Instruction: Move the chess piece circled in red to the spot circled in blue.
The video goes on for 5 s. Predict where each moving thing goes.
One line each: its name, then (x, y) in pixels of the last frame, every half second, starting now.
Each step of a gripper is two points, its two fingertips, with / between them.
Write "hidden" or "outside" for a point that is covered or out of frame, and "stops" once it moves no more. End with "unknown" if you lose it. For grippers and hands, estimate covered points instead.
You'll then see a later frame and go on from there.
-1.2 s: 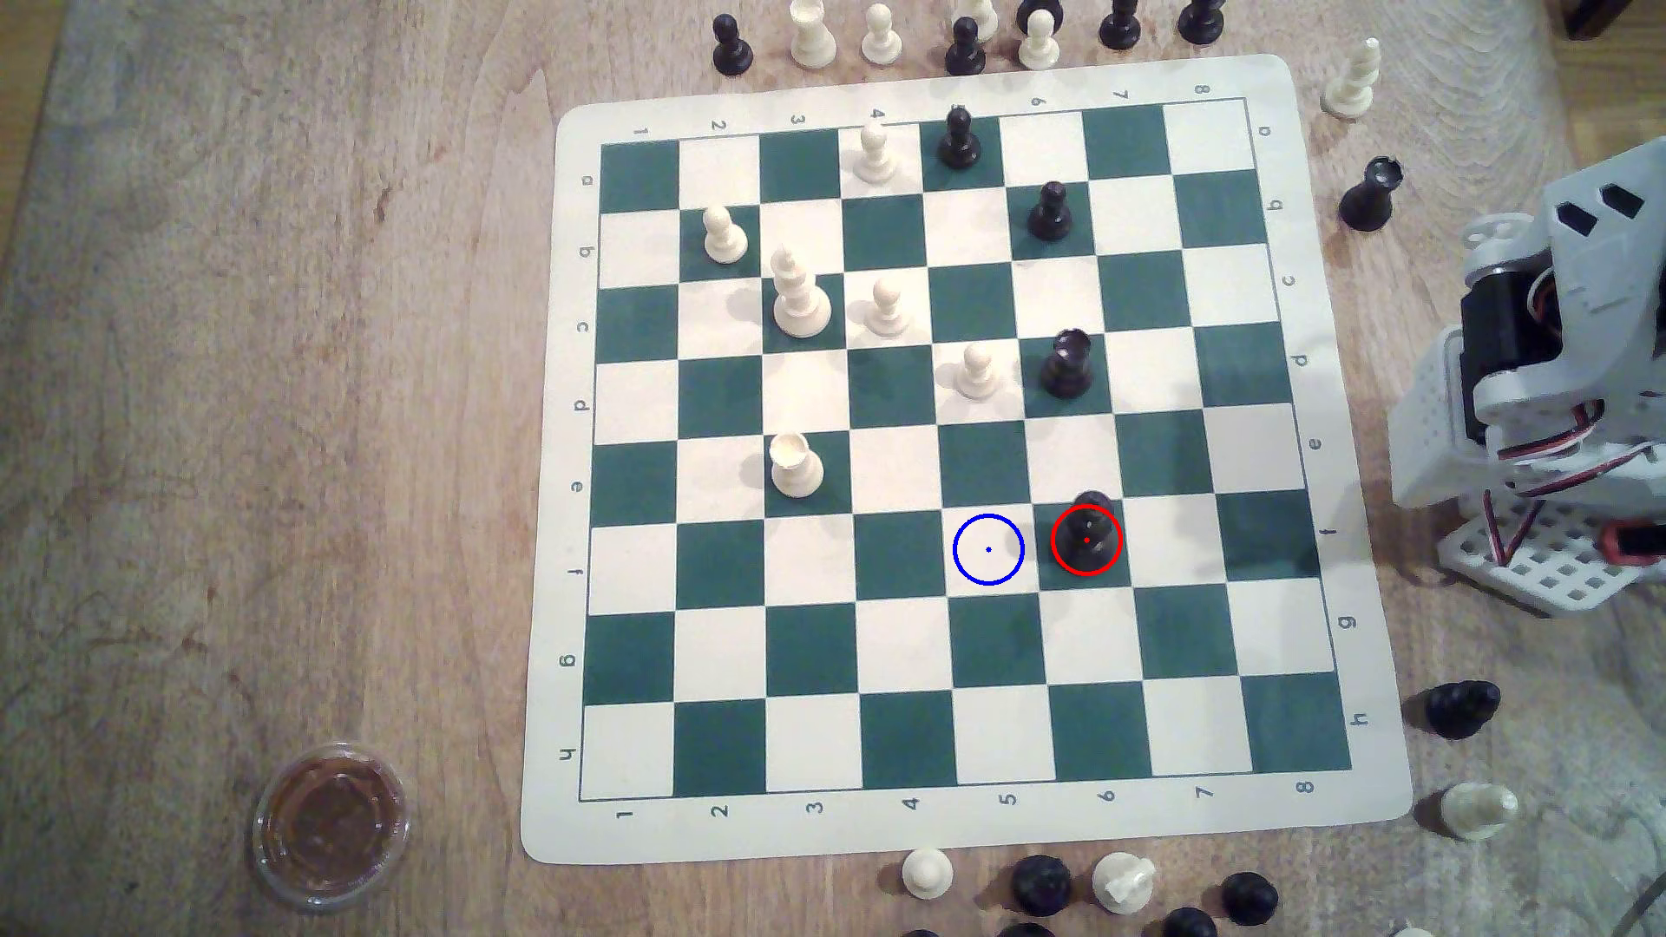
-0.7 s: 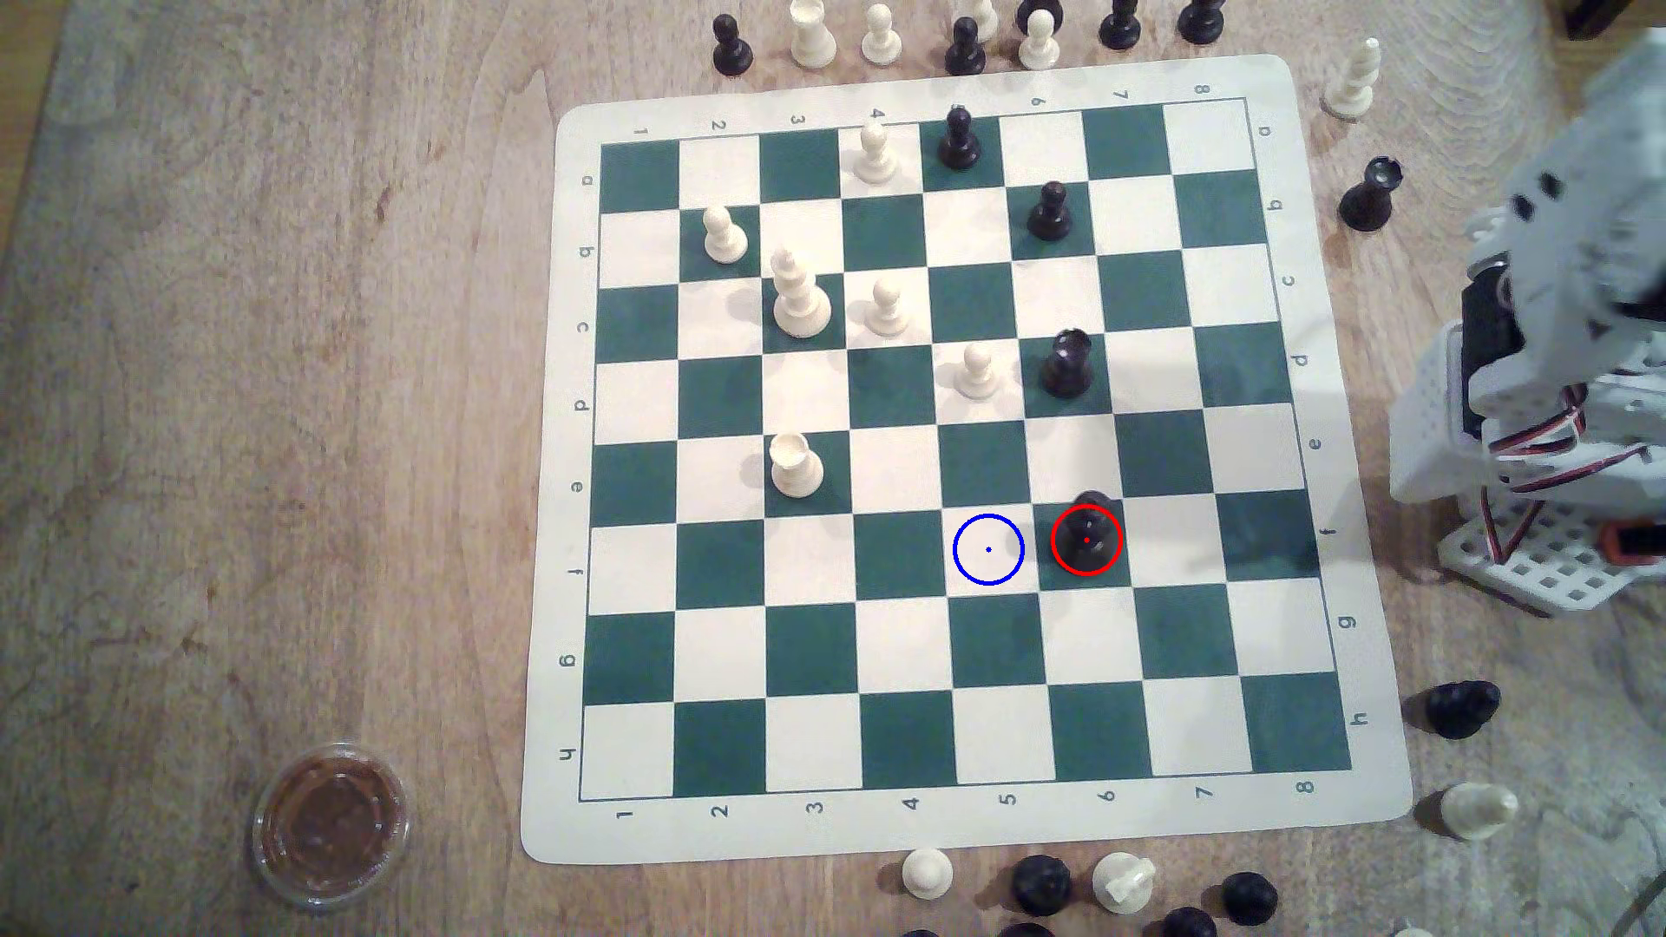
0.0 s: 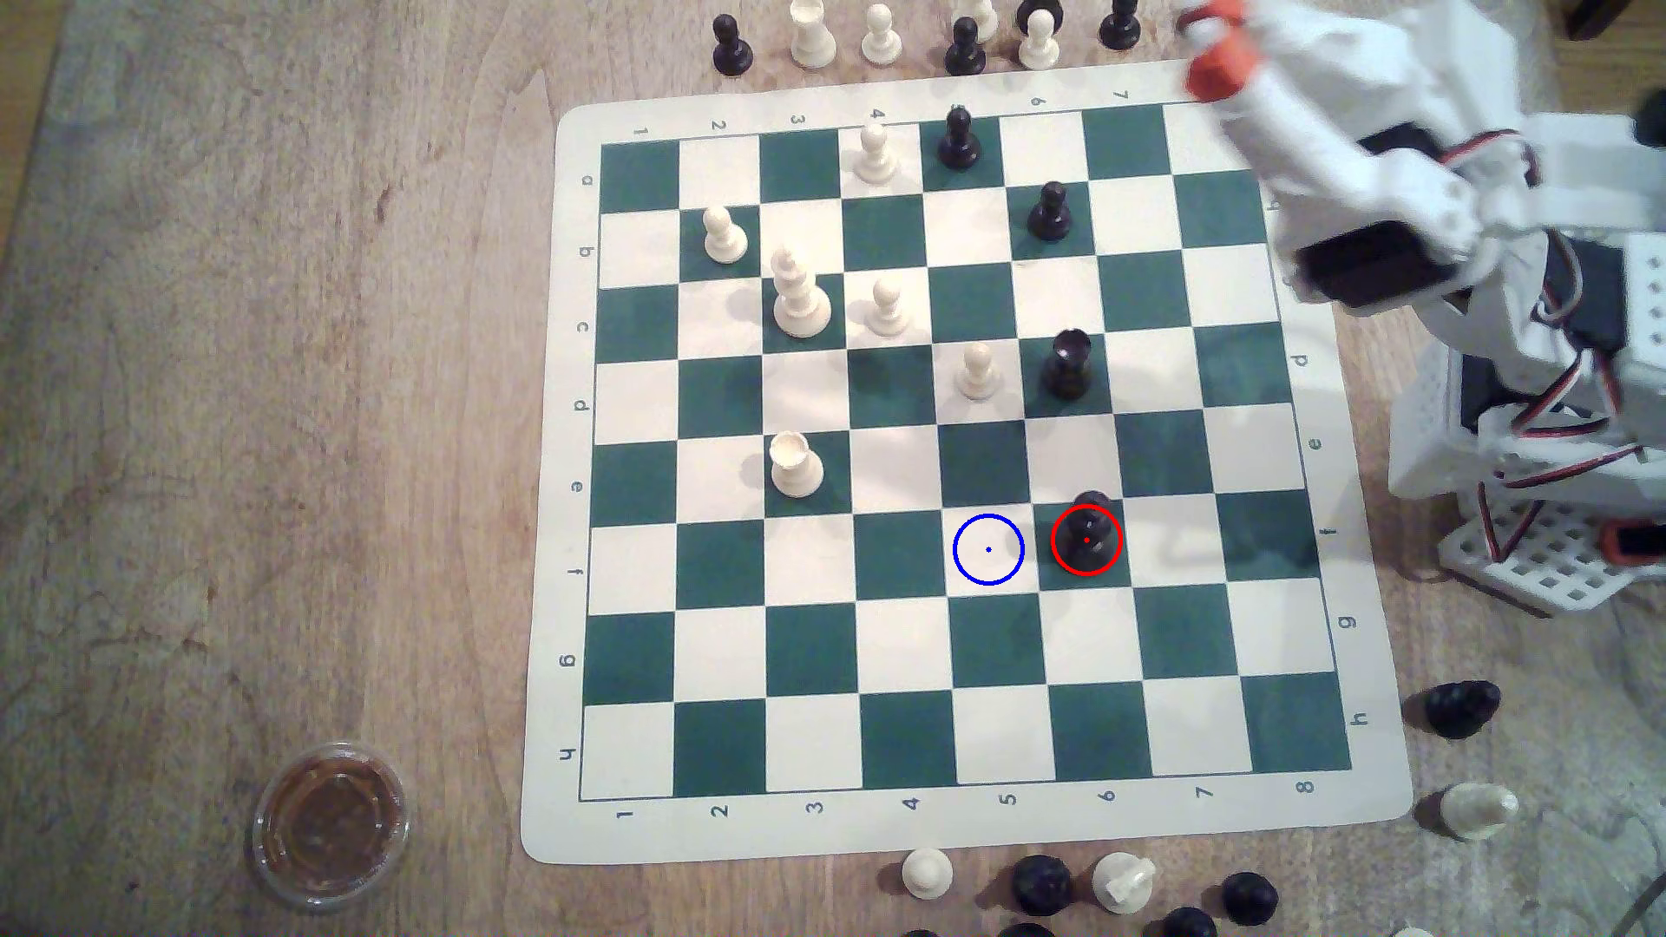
black chess king: (1088, 528) (1088, 528) (1088, 528) (1088, 528) (1088, 528) (1088, 528) (1085, 528) (1089, 523) (1090, 515) (1032, 525) (986, 531)
gripper: (1156, 83)/(1156, 82) (1026, 278)/(1027, 262) (1118, 441)/(1102, 370) (1157, 490)/(1130, 418) (1138, 515)/(1118, 470) (1095, 535)/(1076, 492) (1095, 552)/(1077, 513) (1092, 558)/(1082, 537) (1128, 529)/(1119, 507) (1023, 548)/(1014, 525) (976, 560)/(968, 538)

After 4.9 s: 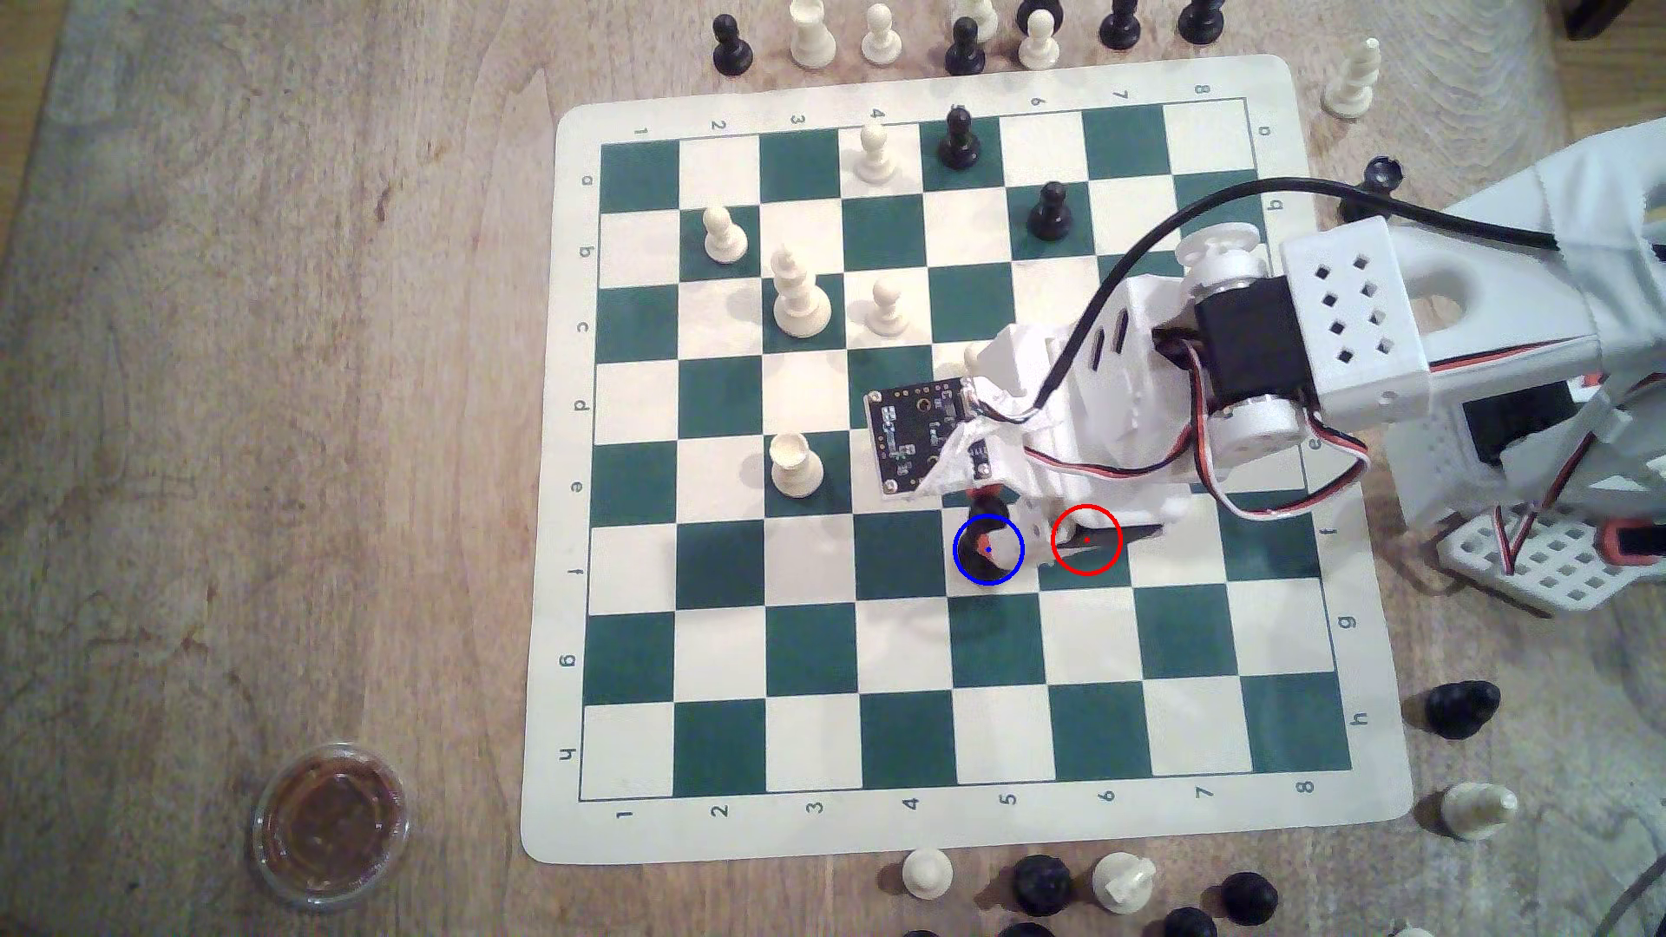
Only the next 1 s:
gripper: (985, 565)/(977, 543) (976, 548)/(969, 526) (1006, 543)/(984, 478)

